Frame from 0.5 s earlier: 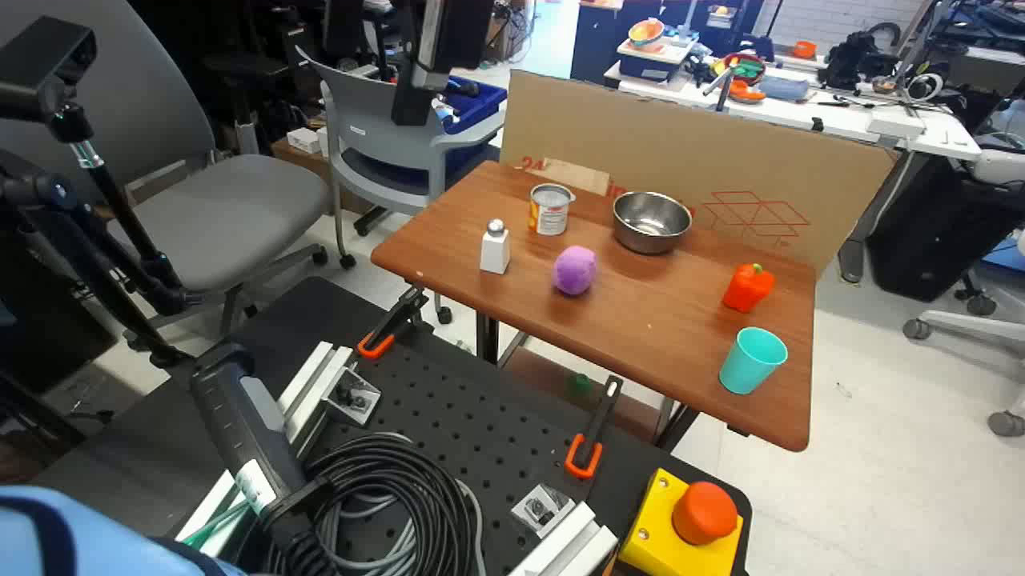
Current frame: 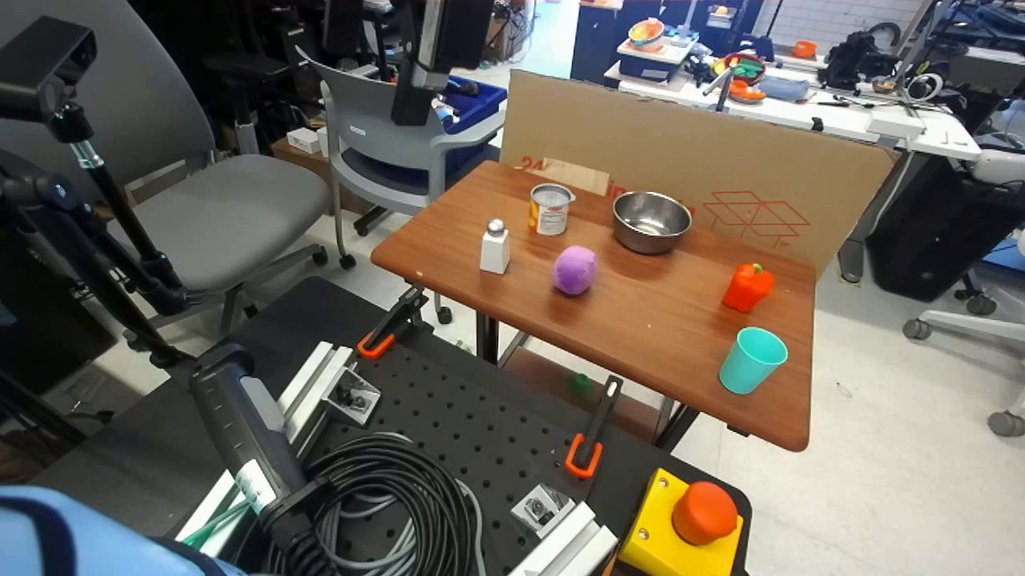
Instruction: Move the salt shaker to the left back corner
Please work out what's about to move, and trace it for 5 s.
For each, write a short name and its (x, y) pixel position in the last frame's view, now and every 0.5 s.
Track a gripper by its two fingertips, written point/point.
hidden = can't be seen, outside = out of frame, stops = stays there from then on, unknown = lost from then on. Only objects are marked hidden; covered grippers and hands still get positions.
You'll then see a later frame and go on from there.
white salt shaker: (495, 248) (495, 248) (495, 248) (495, 248) (495, 248) (491, 247) (482, 236) (478, 208) (475, 183) (480, 174) (482, 173)
gripper: (409, 121)/(345, 56) (446, 186)/(384, 134) (493, 258)/(444, 225) (533, 278)/(483, 256) (511, 275)/(464, 253) (513, 260)/(470, 243) (489, 251)/(471, 245) (470, 211)/(457, 205) (478, 191)/(468, 185) (482, 187)/(468, 177) (481, 187)/(453, 174)

